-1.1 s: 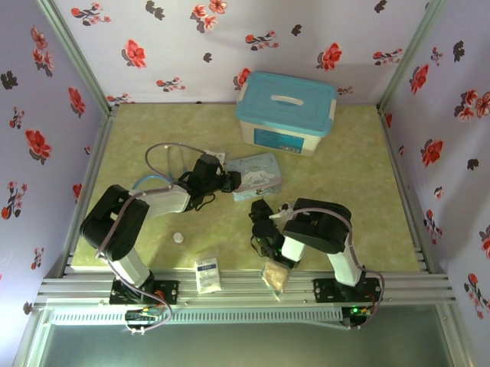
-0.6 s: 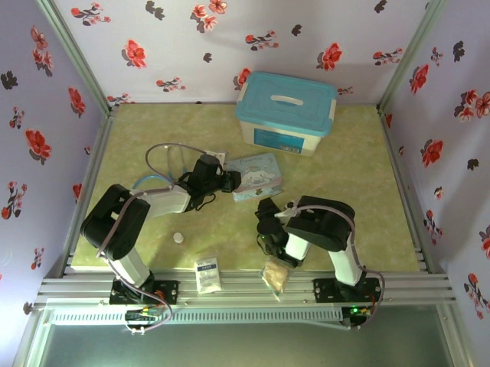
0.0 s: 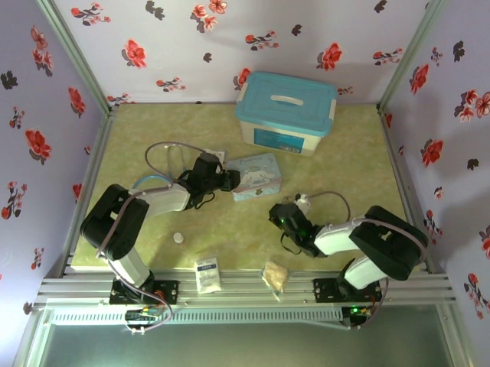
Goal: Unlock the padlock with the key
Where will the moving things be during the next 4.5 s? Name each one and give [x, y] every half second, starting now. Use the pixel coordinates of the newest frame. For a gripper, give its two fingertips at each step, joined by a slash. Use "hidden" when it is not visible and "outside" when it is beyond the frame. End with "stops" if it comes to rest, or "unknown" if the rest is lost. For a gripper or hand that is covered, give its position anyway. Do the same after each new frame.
brass padlock with key: [288, 203] [290, 207] [293, 212] [296, 213] [299, 211] stops
robot's left gripper: [226, 175]/[237, 176] [224, 175]/[236, 176] [220, 176]/[235, 176] [219, 177]/[234, 177] [219, 177]/[233, 177] [215, 178]/[230, 178] [179, 157]/[204, 155] [123, 184]/[151, 176] [117, 183]/[143, 174] [129, 175]/[155, 170]
robot's right gripper: [275, 208]/[277, 209] [277, 209]/[279, 211] [286, 211]/[293, 214] [297, 214]/[302, 215] [301, 217]/[308, 216] [297, 216]/[304, 214] [293, 180]/[322, 182] [339, 180]/[366, 191] [343, 178]/[369, 187] [335, 169]/[360, 177]

